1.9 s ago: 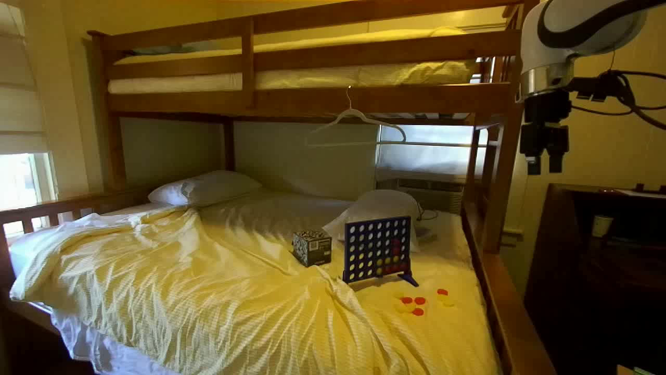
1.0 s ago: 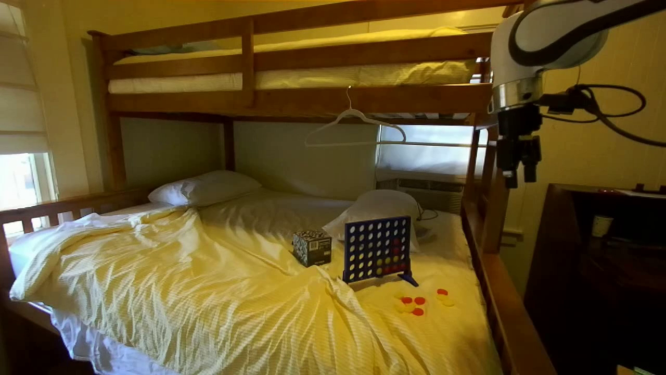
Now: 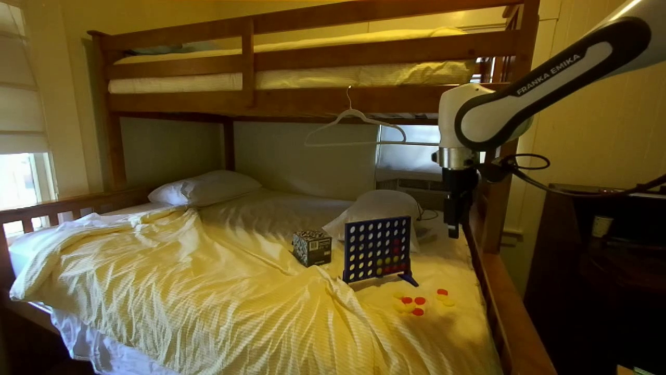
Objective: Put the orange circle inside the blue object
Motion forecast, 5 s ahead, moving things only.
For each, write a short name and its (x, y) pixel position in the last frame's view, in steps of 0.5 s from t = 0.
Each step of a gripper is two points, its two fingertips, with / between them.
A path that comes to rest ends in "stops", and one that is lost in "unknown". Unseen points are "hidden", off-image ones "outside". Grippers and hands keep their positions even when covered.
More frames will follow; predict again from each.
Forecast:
gripper: (464, 224)/(453, 237) (461, 226)/(452, 239) (443, 248)/(437, 261) (425, 266)/(424, 279) (418, 278)/(420, 288) (416, 280)/(418, 290) (409, 296)/(410, 305) (404, 303)/(400, 312) (397, 301)/(392, 310) (395, 306)/(390, 314) (394, 306)/(389, 313)

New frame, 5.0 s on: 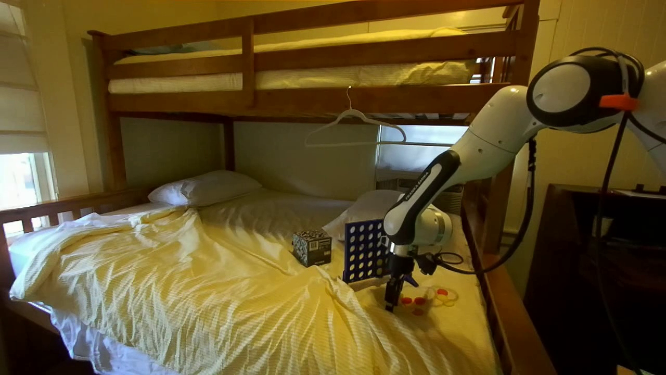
yellow-orange game disc: (400, 307) (400, 307) (400, 307) (400, 307) (400, 307) (400, 307) (400, 307) (403, 294) (413, 275) (423, 256) (423, 237)
gripper: (394, 306)/(389, 313) (392, 309)/(391, 310) (394, 308)/(391, 313) (399, 306)/(392, 316) (398, 309)/(395, 314) (398, 309)/(395, 314) (399, 307)/(395, 311) (401, 293)/(397, 298) (414, 274)/(408, 278) (419, 254)/(413, 259) (416, 233)/(409, 237)

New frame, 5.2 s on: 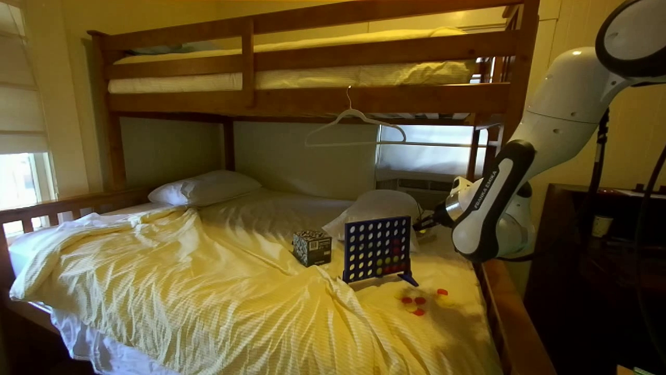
yellow-orange game disc: (423, 229) (426, 224) (425, 221) (426, 218) (427, 217) (425, 215) (420, 211) (417, 209) (413, 207) (409, 207) (406, 212)
gripper: (421, 225)/(414, 228) (426, 219)/(418, 222) (425, 216)/(417, 218) (425, 214)/(418, 216) (429, 213)/(421, 214) (424, 210)/(416, 211) (420, 207)/(412, 208) (417, 204)/(410, 205) (412, 202)/(405, 204) (409, 203)/(402, 205) (406, 208)/(399, 209)

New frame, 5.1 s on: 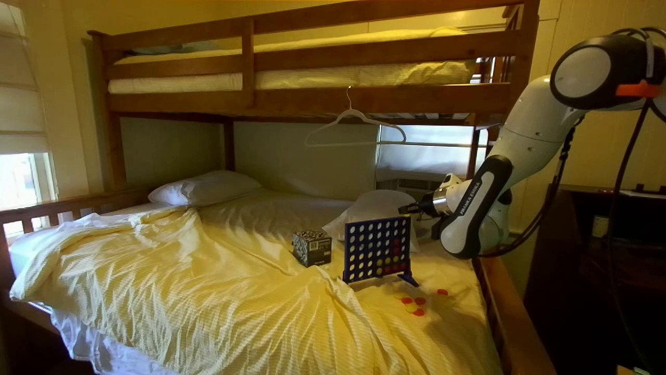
yellow-orange game disc: (406, 214) (405, 214) (405, 214) (405, 214) (405, 215) (405, 216) (405, 217) (404, 219) (403, 244) (403, 257) (403, 257)
gripper: (406, 209)/(399, 211) (404, 210)/(397, 212) (404, 210)/(397, 211) (404, 208)/(397, 210) (404, 210)/(397, 212) (404, 212)/(397, 213) (404, 212)/(397, 214) (407, 213)/(396, 215) (414, 211)/(395, 215) (418, 206)/(400, 210) (434, 206)/(414, 208)

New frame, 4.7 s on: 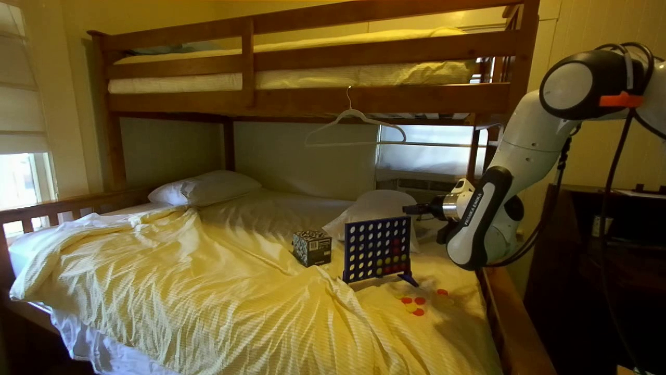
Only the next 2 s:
gripper: (422, 207)/(403, 210) (437, 208)/(418, 210) (439, 224)/(422, 227) (446, 235)/(427, 237) (446, 246)/(426, 249)

